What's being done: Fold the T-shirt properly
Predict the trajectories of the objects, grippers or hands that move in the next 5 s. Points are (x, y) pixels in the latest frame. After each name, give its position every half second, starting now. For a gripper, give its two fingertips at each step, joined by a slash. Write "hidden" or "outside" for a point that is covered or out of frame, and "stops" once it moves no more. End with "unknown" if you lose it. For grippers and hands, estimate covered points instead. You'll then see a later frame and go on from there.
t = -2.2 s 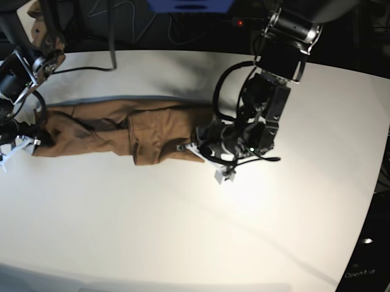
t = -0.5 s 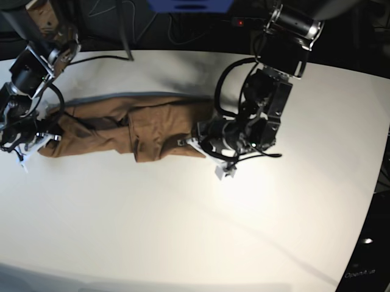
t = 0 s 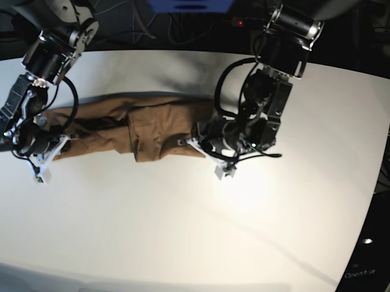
brown T-shirt: (129, 127) (127, 128) (127, 128) (128, 128) (129, 127) (130, 127) (133, 128) (138, 127) (143, 125) (147, 126) (151, 132)
robot's left gripper: (202, 131)/(201, 132) (202, 131)/(201, 132) (202, 131)/(201, 131) (202, 131)/(201, 131) (202, 130)/(201, 130) (202, 130)/(201, 130) (202, 130)/(201, 130) (202, 130)/(201, 130) (202, 129)/(201, 129) (211, 131)/(210, 131) (215, 138)/(214, 138)
robot's right gripper: (67, 144)/(63, 144) (46, 156)/(39, 156) (46, 144)/(33, 138) (49, 137)/(36, 132) (58, 138)/(50, 135) (66, 137)/(64, 136) (72, 142)/(69, 142) (82, 143)/(80, 143) (87, 146)/(84, 147) (72, 142)/(70, 143) (64, 149)/(62, 151)

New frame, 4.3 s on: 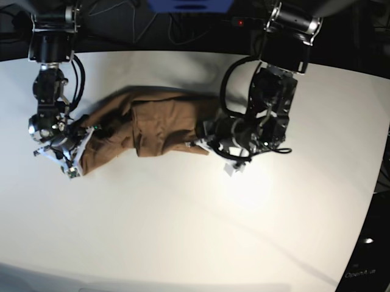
brown T-shirt: (146, 124) (149, 130) (152, 135) (160, 140) (165, 142) (171, 140) (179, 139) (185, 137) (189, 135) stops
robot's left gripper: (206, 129)/(205, 129) (214, 135)/(213, 135) (213, 140)/(212, 140) (217, 148)/(216, 149) (212, 157)/(211, 157) (213, 162)/(213, 163) (245, 155)/(244, 155) (257, 153)/(256, 153) (255, 153)/(254, 153) (254, 150)/(253, 150) (251, 151)/(250, 151)
robot's right gripper: (80, 144)/(78, 145) (63, 139)/(60, 140) (76, 157)/(74, 159) (112, 162)/(110, 164) (116, 171)/(115, 174) (143, 165)/(141, 168) (167, 161)/(165, 163) (185, 155)/(183, 157) (208, 126)/(206, 128) (211, 138)/(201, 148) (224, 146)/(215, 156)

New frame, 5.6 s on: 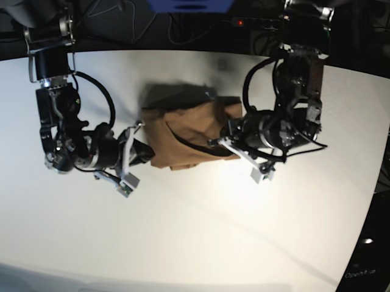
brown T-shirt: (191, 134) (191, 134) (190, 136) (189, 149) (195, 146) (182, 142) (173, 141) (164, 141) (154, 140) (153, 139) (149, 141)
robot's left gripper: (227, 140)/(226, 140) (221, 127)/(220, 128) (219, 128)/(218, 128) (215, 154)/(214, 154) (214, 199)/(213, 200) (250, 137)/(249, 137) (232, 139)/(231, 139) (214, 149)/(213, 149) (216, 170)/(215, 170) (224, 136)/(223, 136) (203, 125)/(202, 125)
robot's right gripper: (153, 152)/(152, 153) (169, 168)/(168, 169) (159, 159)/(158, 161) (158, 148)/(157, 149) (159, 133)/(158, 134) (140, 140)/(139, 141) (109, 151)/(108, 152) (65, 159)/(64, 160) (63, 132)/(62, 133) (82, 153)/(81, 154) (103, 152)/(102, 154)

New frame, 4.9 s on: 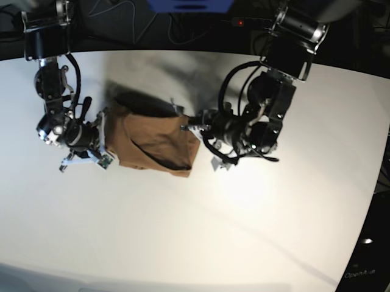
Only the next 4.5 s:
brown T-shirt: (152, 138) (138, 150) (138, 148) (138, 148) (138, 150) (139, 149) stops
robot's left gripper: (205, 121)/(204, 121) (183, 159)/(182, 158) (182, 177)/(181, 177) (186, 174)/(185, 174) (181, 176)/(180, 176) (174, 176)/(173, 176) (244, 166)/(243, 165) (280, 96)/(279, 95) (278, 20)/(277, 20) outside
robot's right gripper: (104, 150)/(103, 151) (104, 133)/(103, 134) (106, 126)/(105, 128) (96, 130)/(95, 131) (112, 119)/(111, 120) (131, 107)/(130, 108) (89, 110)/(87, 111) (35, 66)/(33, 66) outside outside

